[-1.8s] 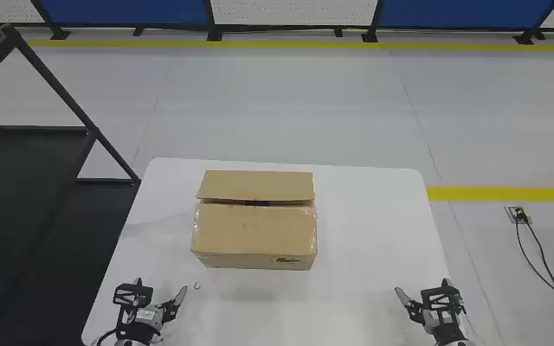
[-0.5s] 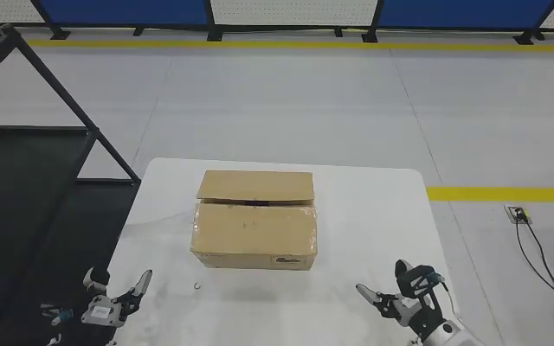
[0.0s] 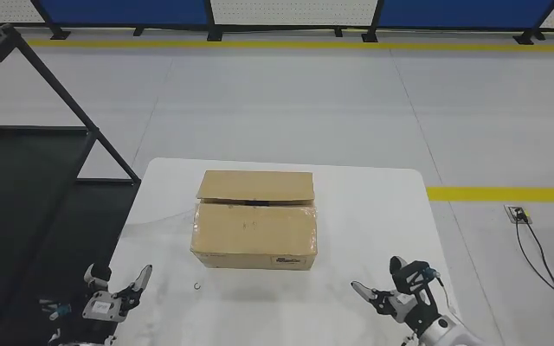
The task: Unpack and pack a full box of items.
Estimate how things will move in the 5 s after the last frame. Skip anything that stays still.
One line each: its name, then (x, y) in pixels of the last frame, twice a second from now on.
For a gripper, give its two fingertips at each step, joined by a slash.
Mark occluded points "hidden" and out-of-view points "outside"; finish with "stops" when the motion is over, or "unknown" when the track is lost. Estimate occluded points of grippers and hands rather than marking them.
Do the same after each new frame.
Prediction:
robot's left gripper: (96, 263)/(152, 267) (97, 244)/(151, 252) (101, 237)/(154, 244) (107, 215)/(158, 219) (139, 216)/(189, 227) (151, 217)/(200, 230) (131, 217)/(182, 224) (104, 224)/(156, 225) (104, 225)/(156, 227) (118, 222)/(168, 229) (140, 231)/(179, 256)
robot's right gripper: (350, 286)/(395, 258) (338, 264)/(376, 236) (329, 267)/(362, 238) (329, 241)/(342, 217) (336, 247)/(341, 221) (330, 246)/(336, 222) (317, 232)/(328, 215) (310, 224)/(317, 210) (320, 235)/(315, 215) (328, 275)/(315, 239) (323, 302)/(312, 257)

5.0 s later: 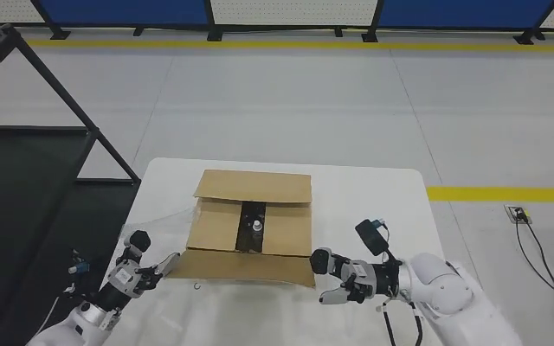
robot's left gripper: (140, 231)/(179, 256) (152, 241)/(190, 271) (154, 241)/(192, 270) (159, 241)/(198, 272) (160, 244)/(201, 271) (163, 242)/(203, 268) (163, 243)/(204, 269) (164, 246)/(205, 272) (163, 248)/(203, 274) stops
robot's right gripper: (323, 302)/(312, 257) (321, 310)/(311, 262) (327, 301)/(316, 257) (313, 268)/(306, 244) (313, 256)/(301, 239) (305, 216)/(299, 222) (302, 190)/(299, 209) (305, 158)/(294, 180) (305, 139)/(296, 163) (304, 135)/(297, 161) (300, 121)/(301, 153)

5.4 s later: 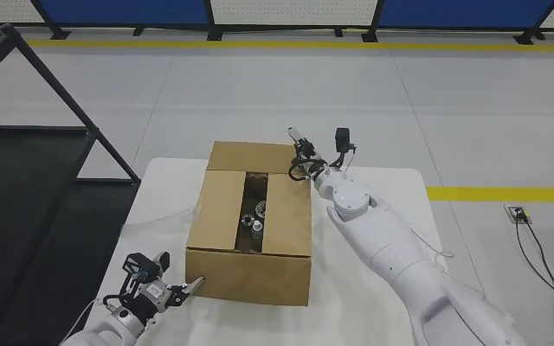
robot's left gripper: (164, 252)/(205, 279) (171, 256)/(211, 285) (171, 256)/(211, 284) (169, 255)/(209, 280) (153, 249)/(195, 270) (133, 242)/(178, 248) (141, 236)/(186, 243) (150, 235)/(195, 244) (157, 236)/(201, 247) (160, 237)/(204, 250) (157, 239)/(201, 252)
robot's right gripper: (290, 127)/(299, 158) (285, 133)/(299, 163) (284, 137)/(299, 166) (285, 137)/(299, 166) (290, 131)/(295, 161) (272, 142)/(273, 165) (266, 152)/(270, 174) (245, 173)/(261, 192) (235, 178)/(254, 196) (230, 176)/(251, 198) (227, 179)/(250, 200)

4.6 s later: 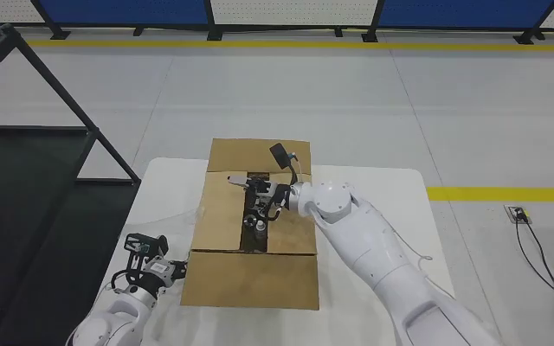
robot's left gripper: (161, 237)/(205, 250) (153, 240)/(198, 252) (138, 239)/(183, 247) (129, 237)/(178, 251) (151, 232)/(200, 254) (158, 219)/(207, 239) (152, 218)/(201, 236) (128, 222)/(178, 233) (114, 237)/(162, 241) (110, 241)/(157, 242) (112, 244)/(159, 244)
robot's right gripper: (229, 177)/(251, 198) (228, 178)/(249, 200) (230, 171)/(243, 196) (221, 163)/(229, 191) (206, 165)/(216, 192) (197, 182)/(208, 200) (202, 180)/(213, 197) (234, 163)/(236, 183) (255, 157)/(251, 178) stops

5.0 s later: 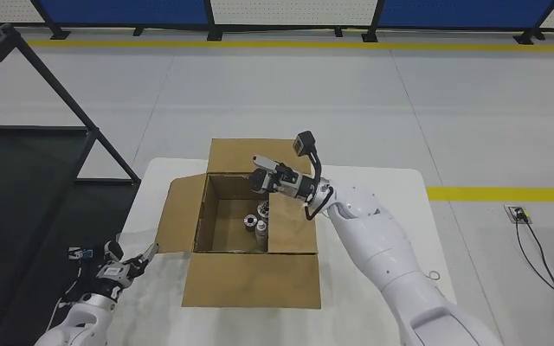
robot's left gripper: (112, 244)/(159, 244) (114, 244)/(160, 245) (115, 244)/(162, 246) (117, 244)/(163, 247) (109, 244)/(156, 243) (78, 232)/(131, 231) (65, 215)/(128, 226) (113, 200)/(175, 227) (141, 204)/(194, 230) (198, 201)/(239, 223) (199, 206)/(235, 219)
robot's right gripper: (256, 157)/(252, 178) (256, 156)/(252, 177) (257, 155)/(253, 175) (257, 155)/(253, 175) (263, 155)/(257, 176) (278, 151)/(268, 172) (291, 149)/(278, 170) (308, 149)/(291, 168) (315, 150)/(293, 169) (344, 180)/(313, 189) (341, 185)/(311, 193)

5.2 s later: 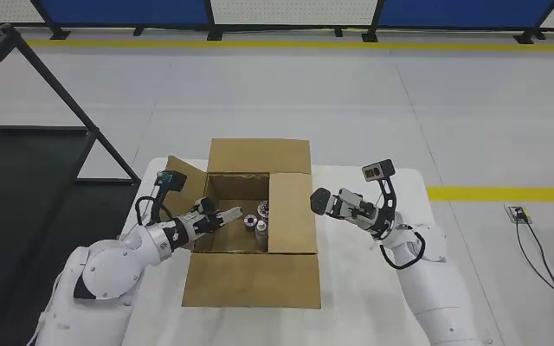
robot's left gripper: (211, 205)/(242, 210) (229, 203)/(257, 201) (232, 204)/(260, 202) (253, 204)/(275, 195) (267, 200)/(286, 189) (274, 196)/(292, 187) (296, 191)/(318, 191) (323, 191)/(353, 190) (333, 193)/(364, 192) (293, 159)/(313, 159) (218, 156)/(224, 160)
robot's right gripper: (342, 192)/(311, 198) (356, 205)/(322, 206) (352, 208)/(320, 209) (350, 227)/(319, 223) (351, 234)/(319, 228) (349, 241)/(319, 232) (348, 265)/(314, 247) (356, 273)/(325, 246) (356, 249)/(341, 233) (359, 233)/(355, 232) (352, 230)/(351, 235)

